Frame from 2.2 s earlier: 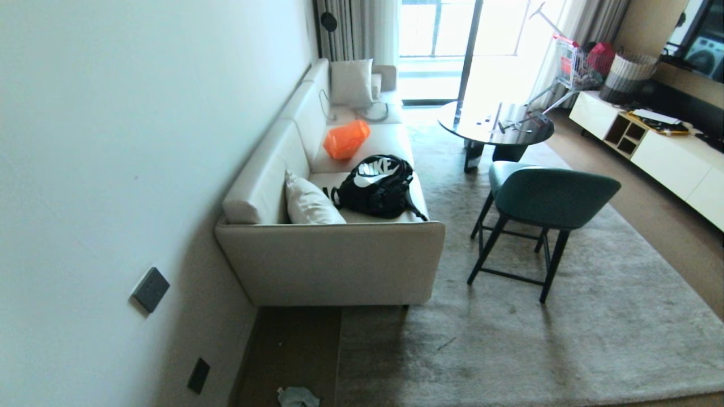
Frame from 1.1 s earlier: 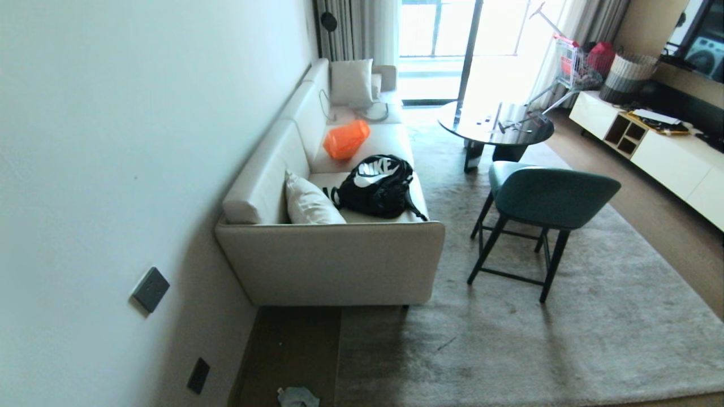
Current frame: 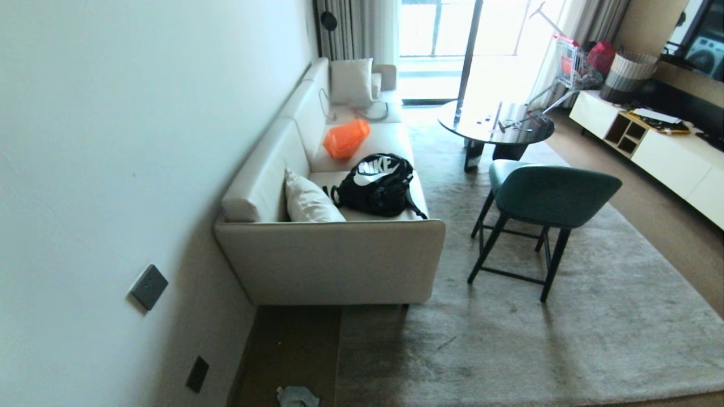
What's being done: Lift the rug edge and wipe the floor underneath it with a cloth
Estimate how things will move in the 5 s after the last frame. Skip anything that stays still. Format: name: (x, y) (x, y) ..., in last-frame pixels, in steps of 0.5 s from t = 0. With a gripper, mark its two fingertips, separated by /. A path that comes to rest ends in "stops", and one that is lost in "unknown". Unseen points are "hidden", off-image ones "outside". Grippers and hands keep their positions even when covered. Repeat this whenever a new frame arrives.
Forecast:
light grey cloth: (297, 401) (296, 399) (294, 397) (292, 393) (288, 387) (284, 380) (281, 375) (277, 369) stops

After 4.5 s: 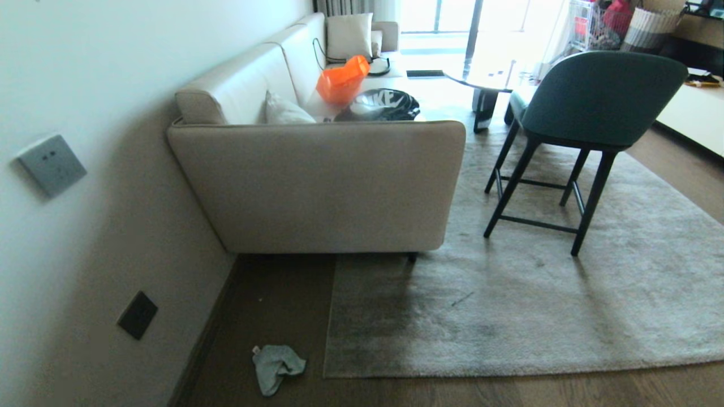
light grey cloth: (276, 366) (275, 364) (275, 361) (274, 347) (272, 330) (270, 314) (268, 300) (263, 285) (258, 271) (251, 258) (242, 246)

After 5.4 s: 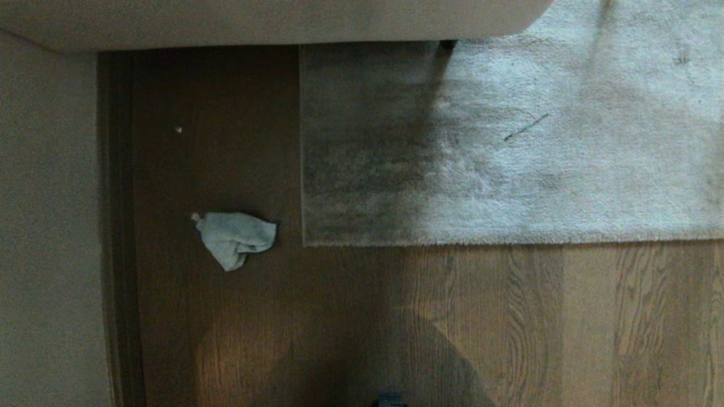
light grey cloth: (234, 236) (220, 225) (208, 216) (203, 213) stops
robot's left gripper: outside outside outside outside outside outside (82, 404)/(84, 404) (108, 384)/(139, 390) (119, 381)/(170, 388) (159, 338)/(211, 348) (195, 289)/(245, 299)

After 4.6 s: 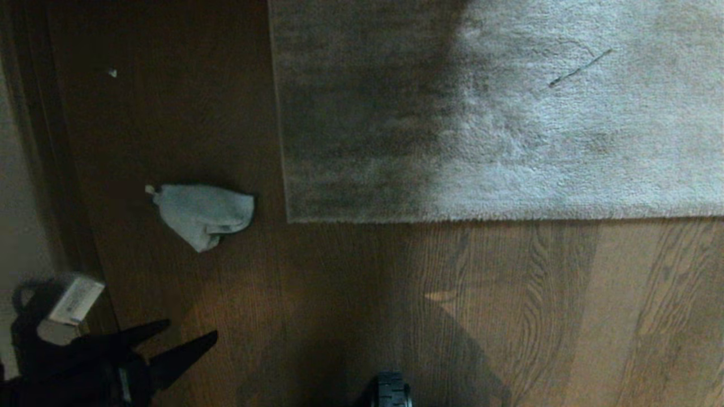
light grey cloth: (203, 213) (203, 213) (203, 213) (203, 213) (203, 211) (207, 209) (215, 207) (221, 208) (220, 209) (204, 209) (165, 244)
robot's left gripper: (167, 325)/(219, 335) (199, 285)/(249, 295) (206, 252)/(258, 262) (182, 230)/(237, 238) (159, 210)/(216, 216) (171, 205)/(224, 210) (193, 204)/(242, 210) (206, 207)/(235, 211) (208, 205)/(220, 206) (188, 206)/(202, 208) (156, 213)/(172, 214)

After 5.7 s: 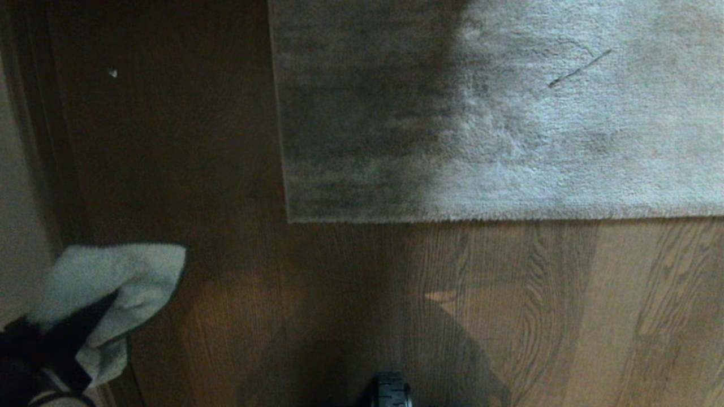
light grey cloth: (105, 303) (92, 397) (74, 405) stops
robot's left gripper: (92, 288)/(113, 290) (69, 406)/outside outside stops

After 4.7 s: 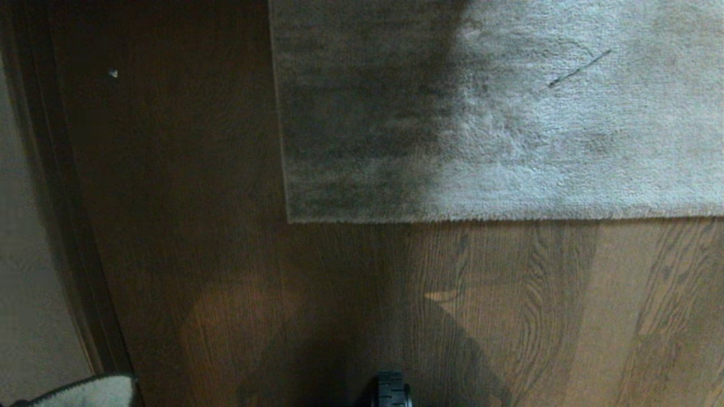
robot's right gripper: outside outside (632, 374)/(633, 361) (532, 381)/(541, 352) (482, 331)/(504, 326) (427, 224)/(450, 255) (396, 220)/(417, 259) (388, 220)/(417, 250) (361, 246)/(402, 261) (358, 265)/(400, 276) (360, 242)/(402, 252)

